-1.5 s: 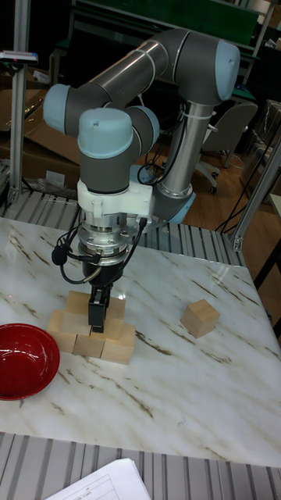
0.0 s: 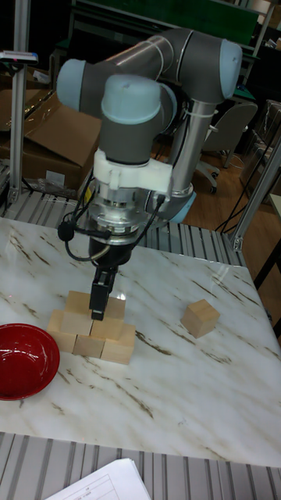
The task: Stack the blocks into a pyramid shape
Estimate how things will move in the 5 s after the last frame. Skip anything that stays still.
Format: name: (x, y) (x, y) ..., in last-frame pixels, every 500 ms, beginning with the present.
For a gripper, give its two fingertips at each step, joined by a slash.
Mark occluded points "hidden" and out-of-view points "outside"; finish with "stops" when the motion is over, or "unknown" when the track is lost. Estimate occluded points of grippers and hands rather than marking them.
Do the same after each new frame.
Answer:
black two-finger gripper: (97, 319)/(100, 299) (127, 335)/(131, 316) (157, 352)/(162, 332) (169, 365)/(179, 350) (167, 362)/(178, 353) (162, 351)/(170, 346) (158, 340)/(162, 340) (158, 340)/(160, 340) (159, 345)/(162, 346) (161, 351)/(164, 352) (154, 352)/(157, 352)

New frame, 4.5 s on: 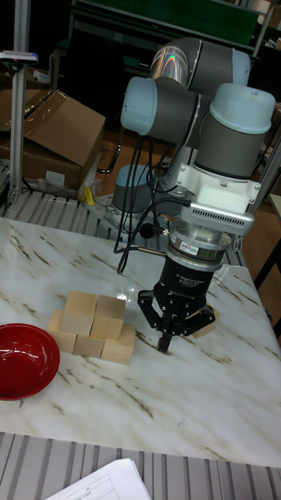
black two-finger gripper: (161, 351)/(164, 352) (154, 352)/(157, 352) (146, 352)/(149, 353) (138, 356)/(141, 357) (137, 353)/(140, 354) (144, 336)/(147, 337) (155, 312)/(158, 313) (163, 298)/(166, 298) (168, 297)/(171, 297) (167, 294)/(170, 295) (162, 291)/(165, 292)

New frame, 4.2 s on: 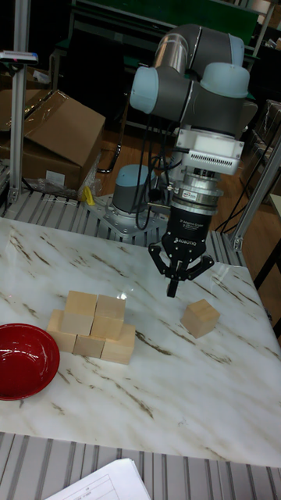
black two-finger gripper: (169, 296)/(173, 297) (165, 293)/(168, 294) (160, 290)/(163, 291) (163, 289)/(166, 290) (175, 289)/(178, 290) (187, 290)/(190, 291) (200, 291)/(203, 292) (215, 294)/(218, 295) (220, 295)/(223, 295) (218, 294)/(221, 295) (216, 294)/(219, 294)

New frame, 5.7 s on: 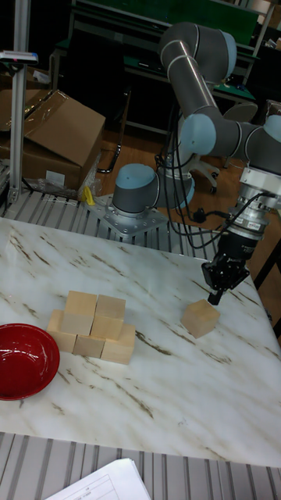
black two-finger gripper: (212, 304)/(214, 304) (210, 306)/(212, 306) (208, 309)/(210, 309) (205, 308)/(208, 308) (205, 306)/(207, 306) (208, 307)/(210, 307) (203, 304)/(207, 303) (197, 301)/(202, 298) (196, 303)/(208, 296) (196, 306)/(215, 293) (194, 312)/(214, 298)

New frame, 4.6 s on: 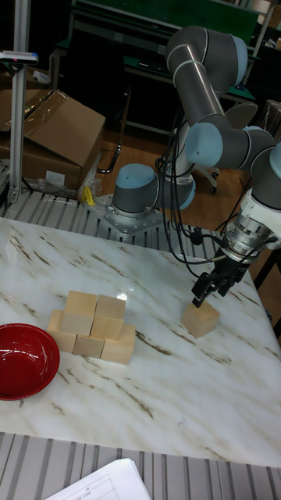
wooden block: (200, 318) (200, 318) (200, 318) (200, 318) (200, 318) (198, 320) (196, 321) (198, 311) (201, 298) (203, 290) (207, 285)
black two-finger gripper: (196, 306)/(216, 293) (193, 313)/(213, 300) (192, 317)/(212, 304) (191, 321)/(211, 307) (190, 324)/(210, 311) (191, 328)/(207, 315) (189, 327)/(209, 317) (190, 316)/(213, 307) (192, 302)/(216, 293) (194, 293)/(219, 285) (198, 287)/(223, 279)

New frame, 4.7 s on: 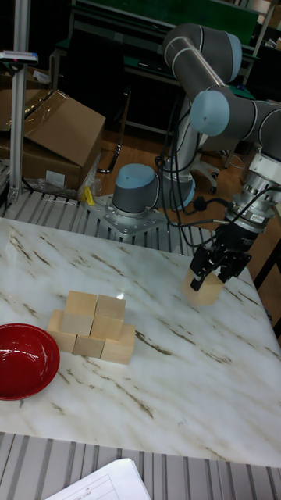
wooden block: (203, 287) (209, 284) (215, 280) (218, 276) (209, 265) (209, 260) (211, 257) (215, 260) (219, 262) (219, 260) (219, 258)
black two-finger gripper: (195, 289)/(220, 282) (200, 285)/(226, 278) (205, 282)/(232, 274) (207, 276)/(236, 269) (199, 264)/(227, 259) (198, 259)/(226, 254) (200, 256)/(228, 252) (203, 258)/(232, 255) (206, 260)/(236, 259) (206, 258)/(236, 258) (206, 256)/(236, 256)

